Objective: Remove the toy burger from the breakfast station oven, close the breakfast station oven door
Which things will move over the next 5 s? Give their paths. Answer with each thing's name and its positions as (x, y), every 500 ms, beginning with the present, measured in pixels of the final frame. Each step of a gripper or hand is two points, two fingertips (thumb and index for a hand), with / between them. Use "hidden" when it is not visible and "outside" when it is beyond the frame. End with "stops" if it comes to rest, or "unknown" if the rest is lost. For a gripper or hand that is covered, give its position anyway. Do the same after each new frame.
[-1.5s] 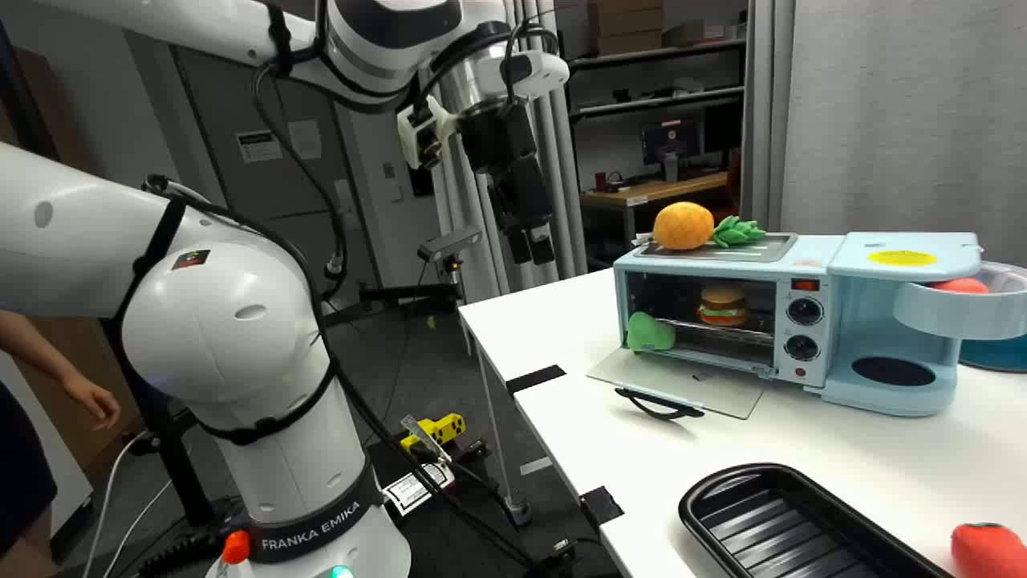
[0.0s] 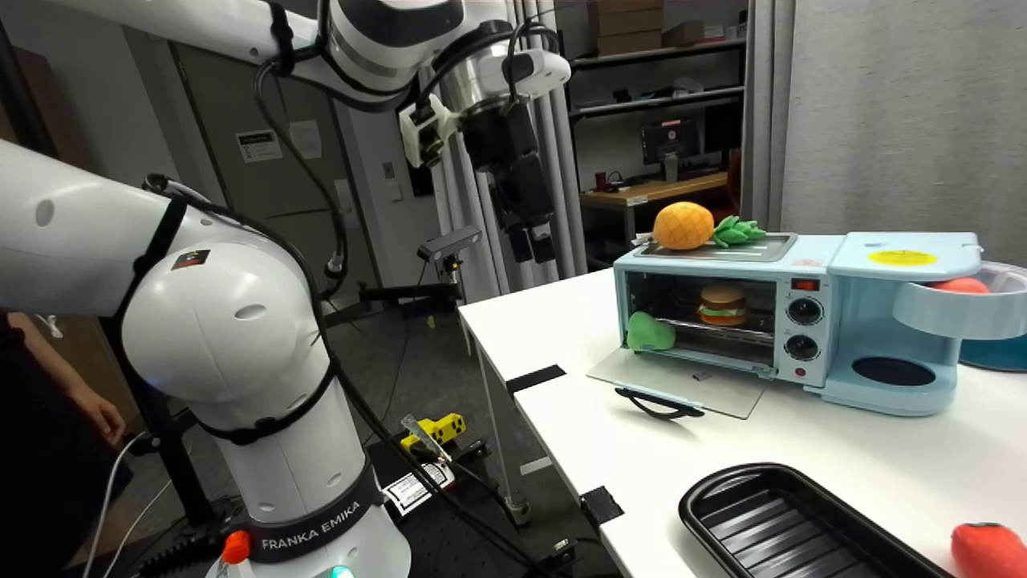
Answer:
human hand on the left: outside outside outside (140, 275)/(164, 288) (79, 269)/(115, 286) (41, 273)/(84, 290) (48, 299)/(91, 306) (44, 328)/(97, 323) (51, 344)/(103, 332) (57, 375)/(111, 363) (91, 399)/(130, 398)
human hand on the right: (112, 442)/(120, 440) (101, 436)/(110, 437) (91, 430)/(100, 434) (84, 426)/(93, 433) (94, 429)/(103, 440) (100, 430)/(107, 445) (98, 432)/(106, 444) (113, 444)/(127, 441) (117, 451)/(133, 444) (122, 452)/(138, 443) (128, 453)/(145, 444)
gripper: (547, 258)/(527, 259) (571, 258)/(546, 258) (609, 262)/(576, 259) (641, 265)/(598, 263) (646, 265)/(602, 262) (659, 272)/(614, 268) (686, 294)/(637, 288) (702, 305)/(651, 301) (700, 305)/(649, 303) (699, 284)/(648, 283) (713, 292)/(662, 291)

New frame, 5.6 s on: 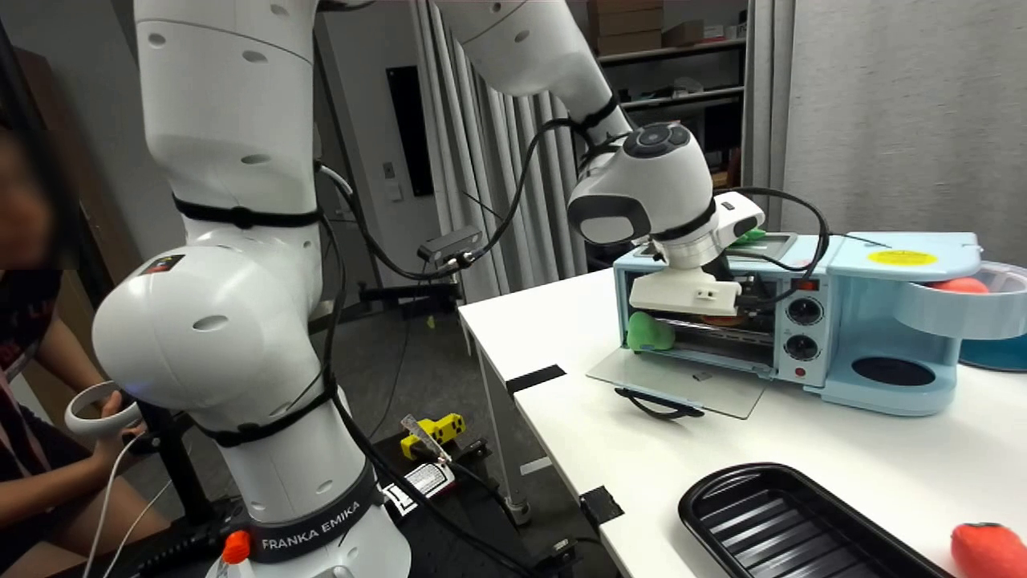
toy burger: (724, 305) hidden hidden hidden hidden hidden hidden (722, 323) (733, 336) (750, 355) (767, 374)
wire oven rack: (714, 323) (714, 323) (714, 323) (714, 323) (714, 323) (709, 325) (703, 330) (697, 334) stops
human hand on the left: (119, 392)/(149, 408) (103, 376)/(143, 397) (106, 374)/(145, 396) (114, 377)/(150, 396) (74, 347)/(118, 373) (19, 338)/(58, 343) (7, 327)/(44, 332) (5, 314)/(42, 326) (8, 323)/(46, 337) (14, 343)/(54, 357) (19, 362)/(61, 377)
gripper: (744, 320)/(689, 315) (748, 328)/(692, 321) (748, 316)/(693, 310) (736, 319)/(695, 313) (734, 319)/(698, 314) (727, 323)/(691, 318) (716, 334)/(679, 328) (723, 338)/(685, 331) (736, 333)/(698, 325) (756, 335)/(718, 327) (767, 386)/(733, 370)

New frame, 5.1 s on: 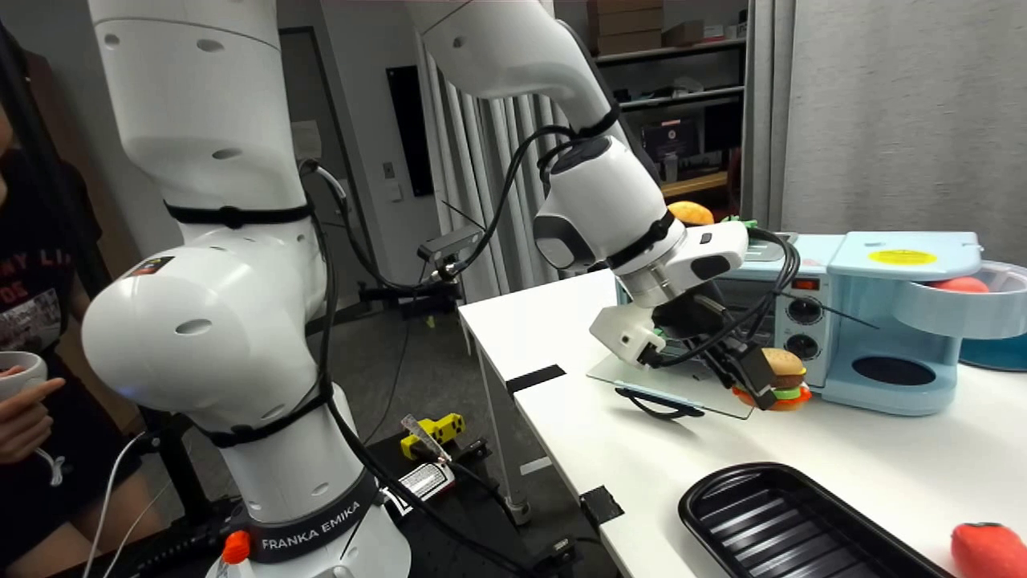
toy burger: (772, 379) (903, 463) (974, 485) stops
human hand on the left: (21, 368)/(63, 382) (15, 349)/(62, 362) (15, 310)/(69, 322) (35, 276)/(89, 287) (88, 270)/(127, 283) (128, 263)/(162, 279) (154, 248)/(186, 265) (135, 251)/(170, 269) (129, 264)/(163, 281) (128, 278)/(161, 295) (128, 291)/(160, 307)
gripper: (764, 400)/(732, 382) (761, 429)/(718, 397) (755, 427)/(714, 395) (723, 409)/(683, 383) (722, 362)/(676, 347) (723, 350)/(672, 340) (727, 307)/(676, 302) (728, 286)/(676, 285) (727, 287)/(675, 284) (709, 322)/(660, 312) (703, 343)/(656, 330)

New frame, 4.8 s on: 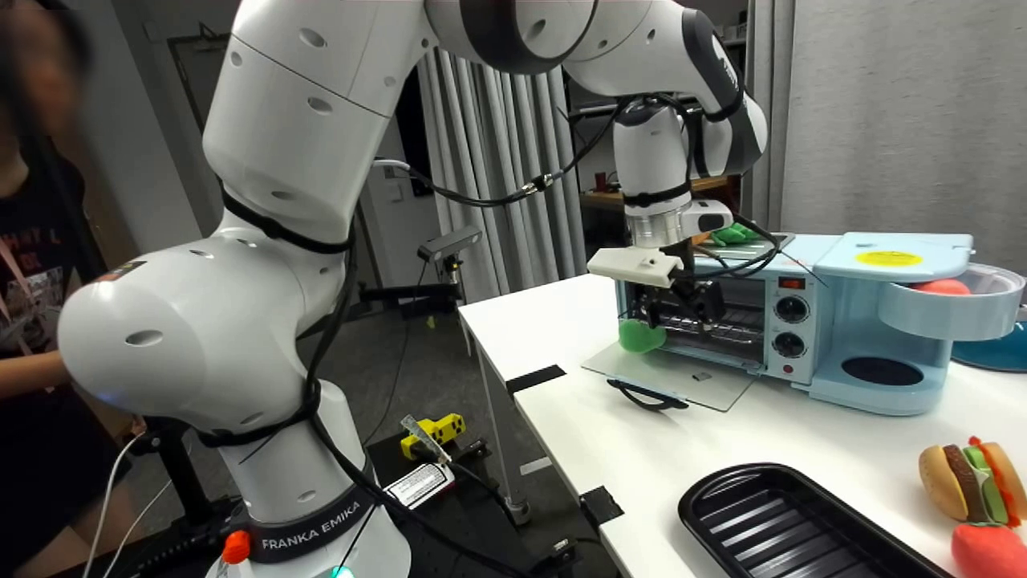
human hand on the left: (128, 287)/(160, 303) (126, 289)/(158, 305) (114, 287)/(148, 303) (95, 293)/(131, 310) (96, 299)/(132, 316) (113, 305)/(147, 322) (130, 312)/(162, 328) (130, 295)/(162, 311) (84, 286)/(114, 309) (50, 312)/(82, 336) (42, 333)/(76, 355)
gripper: (703, 340)/(656, 327) (705, 342)/(658, 328) (703, 340)/(656, 327) (693, 334)/(647, 321) (689, 341)/(644, 326) (706, 346)/(658, 332) (717, 338)/(670, 326) (720, 334)/(673, 323) (711, 330)/(665, 319) (687, 330)/(641, 319) (660, 365)/(616, 350)

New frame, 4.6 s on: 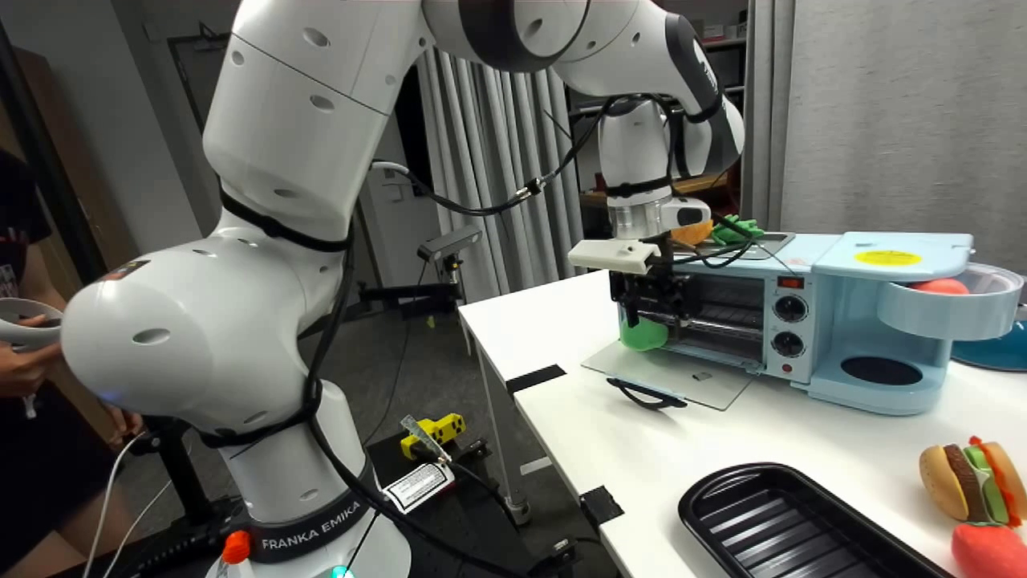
glass oven door with black handle: (668, 376) (668, 376) (668, 376) (668, 376) (667, 375) (666, 370) (665, 354) (676, 329) (687, 316) stops
human hand on the left: (43, 318)/(77, 342) (42, 337)/(75, 358) (44, 355)/(77, 375) (67, 360)/(96, 387) (66, 341)/(95, 369) (54, 309)/(87, 339) (56, 282)/(89, 308) (59, 259)/(93, 278) (49, 243)/(96, 248) (17, 219)/(56, 230) (6, 209)/(46, 212)
gripper: (681, 337)/(636, 325) (656, 371)/(612, 355) (637, 395)/(595, 377) (642, 405)/(601, 384) (639, 404)/(598, 383) (640, 394)/(599, 375) (643, 367)/(602, 352) (659, 318)/(618, 309) (670, 294)/(629, 287) (679, 271)/(637, 266) (689, 232)/(646, 234)

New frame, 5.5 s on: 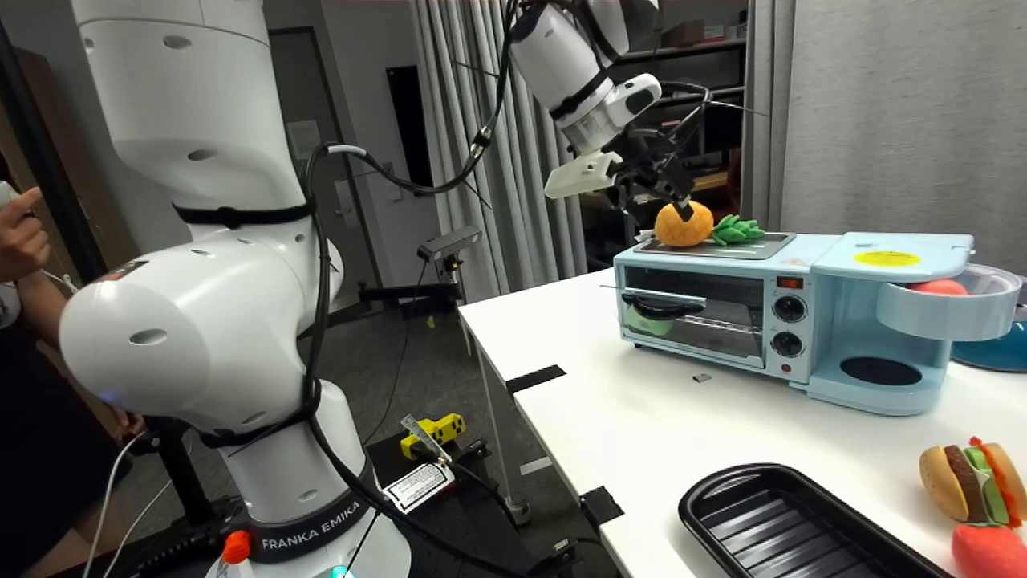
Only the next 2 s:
human hand on the right: (124, 437)/(136, 433) (103, 438)/(112, 442) (82, 440)/(87, 450) outside outside

